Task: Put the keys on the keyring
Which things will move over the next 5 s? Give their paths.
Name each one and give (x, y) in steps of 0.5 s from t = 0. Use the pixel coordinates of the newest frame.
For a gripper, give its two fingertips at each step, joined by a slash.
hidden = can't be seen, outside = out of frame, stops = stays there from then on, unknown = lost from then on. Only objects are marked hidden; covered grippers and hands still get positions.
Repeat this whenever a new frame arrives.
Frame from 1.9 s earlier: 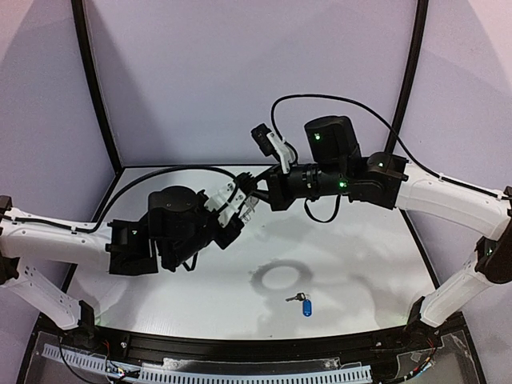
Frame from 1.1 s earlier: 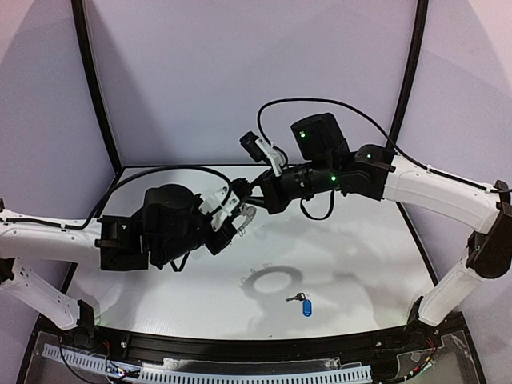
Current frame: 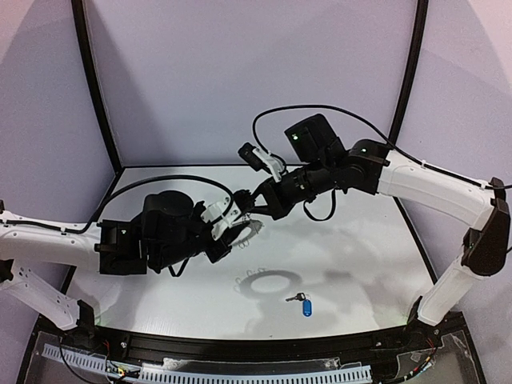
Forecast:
metal ring plate with keyrings: (238, 230) (260, 226) (265, 221) (263, 220) (257, 222) (256, 221) (262, 218) (256, 218) (251, 226) (238, 237) (235, 238)
key with black tag: (246, 218) (258, 206) (261, 201) hidden hidden hidden hidden hidden (255, 211) (246, 223) (244, 225)
left gripper: (246, 221)/(248, 224) (254, 206)/(256, 209) (258, 205)/(259, 207) (260, 202)/(262, 204) (262, 198)/(264, 201) (263, 196)/(264, 199) (262, 194)/(263, 198) (259, 195)/(260, 199) (253, 202)/(255, 205) (243, 216)/(245, 219) (240, 218)/(242, 221)
right gripper: (243, 206)/(244, 210) (252, 192)/(253, 195) (255, 187)/(256, 191) (258, 185)/(258, 188) (259, 184)/(260, 187) (260, 183)/(261, 186) (259, 183)/(260, 186) (257, 186)/(258, 189) (253, 192)/(254, 195) (242, 205)/(243, 208) (241, 211)/(242, 214)

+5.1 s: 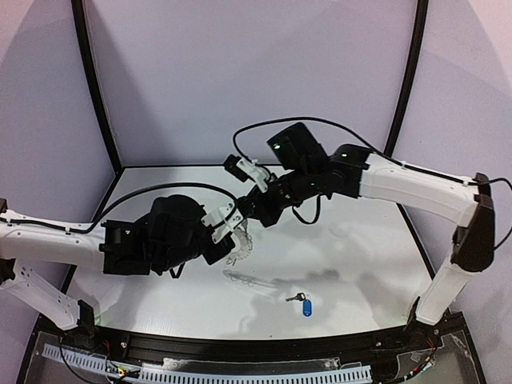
metal ring plate with keyrings: (235, 238) (243, 240) (251, 241) (249, 242) (250, 239) (246, 232) (242, 231) (238, 229) (234, 215) (235, 201) (235, 200)
key with black tag: (244, 225) (248, 222) (252, 219) (252, 215) (252, 217) (248, 218) (244, 217) (239, 215) (233, 201) (230, 188) (229, 188)
left gripper: (240, 218)/(242, 222) (242, 214)/(244, 217) (245, 210)/(247, 213) (246, 206)/(249, 210) (246, 206)/(247, 209) (242, 206)/(244, 210) (237, 203)/(239, 206) (232, 199)/(233, 202) (227, 181)/(229, 184) (226, 167)/(228, 170) (222, 165)/(226, 168)
right gripper: (241, 211)/(242, 214) (242, 207)/(243, 210) (244, 203)/(245, 206) (245, 199)/(246, 203) (249, 201)/(250, 204) (244, 202)/(245, 206) (256, 201)/(251, 209) (269, 200)/(258, 213) (264, 204)/(251, 225) (243, 206)/(232, 225) (240, 205)/(236, 212)

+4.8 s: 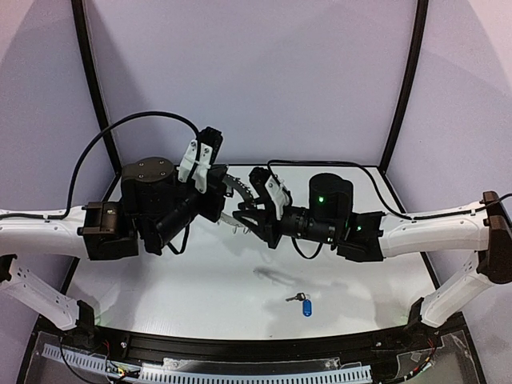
metal ring plate with keyrings: (234, 202) (236, 198) hidden (255, 203) (257, 200) (258, 205) (259, 204) (260, 196) (259, 196) (259, 196) (255, 206)
key with black tag: (229, 189) (229, 186) hidden (243, 178) (250, 171) (245, 188) (251, 190) (253, 181) (251, 181) (249, 181) (249, 190)
left gripper: (226, 166)/(228, 169) (212, 163)/(221, 167) (175, 174)/(200, 177) (149, 176)/(183, 179) (137, 177)/(175, 180) (156, 202)/(184, 224) (199, 215)/(214, 240) (217, 212)/(224, 224) (220, 209)/(224, 217) (222, 208)/(224, 213) (219, 211)/(220, 214)
right gripper: (238, 206)/(233, 214) (242, 203)/(242, 206) (296, 214)/(296, 217) (282, 207)/(282, 211) (269, 199)/(269, 203) (272, 203)/(272, 207) (273, 203)/(274, 207) (274, 195)/(275, 199) (274, 195)/(275, 199) (273, 195)/(274, 199) (272, 201)/(272, 205)

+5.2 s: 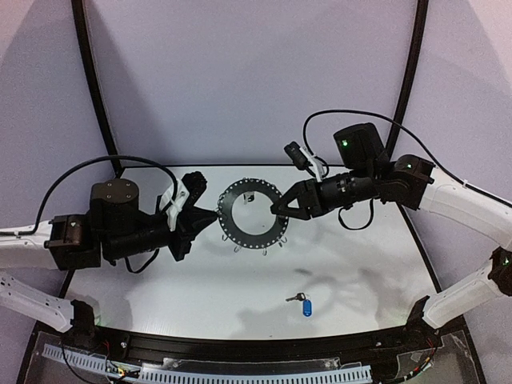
metal ring plate with keyrings: (253, 214) (238, 252) (242, 258) (246, 261) (243, 264) (244, 258) (248, 246) (237, 249) (237, 249) (228, 249) (241, 244)
key with black tag: (249, 197) (252, 236) (257, 248) (262, 254) (265, 256) (261, 252) (243, 239) (225, 245) (239, 240) (229, 240) (227, 238)
left gripper: (217, 213)/(218, 216) (220, 235)/(220, 238) (225, 237)/(225, 240) (229, 237)/(229, 240) (228, 238)/(228, 241) (219, 229)/(223, 240) (194, 207)/(209, 232) (207, 211)/(216, 232) (221, 217)/(227, 238) (225, 211)/(230, 225) (224, 213)/(227, 224)
right gripper: (272, 206)/(270, 210) (285, 206)/(273, 222) (254, 219)/(250, 234) (230, 230)/(231, 241) (225, 233)/(226, 237) (227, 227)/(229, 231) (235, 208)/(236, 212) (235, 207)/(235, 212) stops

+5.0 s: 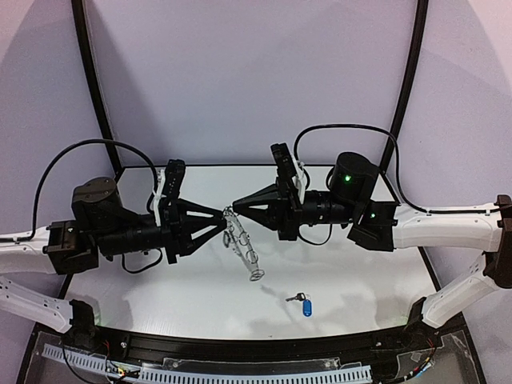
metal ring plate with keyrings: (242, 244) (239, 246) (235, 249) (236, 247) (238, 246) (239, 248) (229, 254) (225, 256) (230, 255) (236, 253) (232, 255)
key with black tag: (227, 238) (237, 240) (247, 241) (235, 239) (221, 238) (226, 244) (226, 246) (226, 250) (214, 252) (217, 250) (220, 251)
left gripper: (224, 213)/(227, 224) (227, 213)/(229, 222) (229, 214)/(231, 221) (230, 212)/(232, 218) (231, 210)/(233, 215) (230, 214)/(231, 218) (226, 222)/(227, 227) (224, 227)/(224, 231) stops
right gripper: (232, 204)/(233, 209) (232, 205)/(232, 210) (231, 206)/(232, 210) (232, 204)/(232, 209) (232, 202)/(233, 207) (233, 201)/(234, 213) (254, 193)/(247, 217) (293, 206)/(276, 222) (315, 268)/(307, 276) (310, 286)/(306, 291) (301, 294)/(306, 297)

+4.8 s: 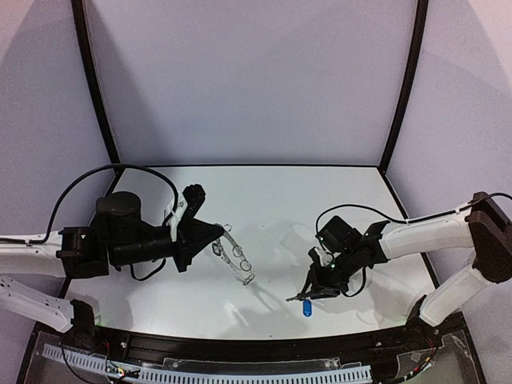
metal ring plate with keyrings: (234, 254) (230, 259) (229, 260) (232, 260) (243, 264) (259, 272) (261, 275) (261, 272) (263, 280) (267, 284) (264, 278)
key with black tag: (217, 249) (226, 254) (236, 256) (240, 253) (239, 257) (246, 264) (265, 270) (283, 267) (278, 276) (262, 277) (262, 263)
key with blue tag: (302, 303) (302, 303) (302, 303) (306, 294) (308, 260) (300, 251) (285, 255) (279, 259) (278, 258) (274, 258) (271, 252)
left gripper: (223, 229)/(224, 233) (224, 229)/(225, 233) (226, 231)/(226, 235) (230, 232)/(230, 236) (242, 232)/(242, 236) (257, 238)/(257, 242) (263, 244)/(263, 247) (265, 246)/(265, 250) (268, 249)/(268, 252) (267, 251)/(266, 255) (263, 251)/(262, 254)
right gripper: (302, 294)/(306, 297) (300, 294)/(305, 297) (303, 294)/(306, 296) (309, 283)/(310, 286) (310, 246)/(311, 249) (297, 240)/(297, 243) (284, 243)/(284, 247) (276, 245)/(277, 248) (274, 246)/(275, 250) (272, 246)/(273, 250) (262, 242)/(263, 246)

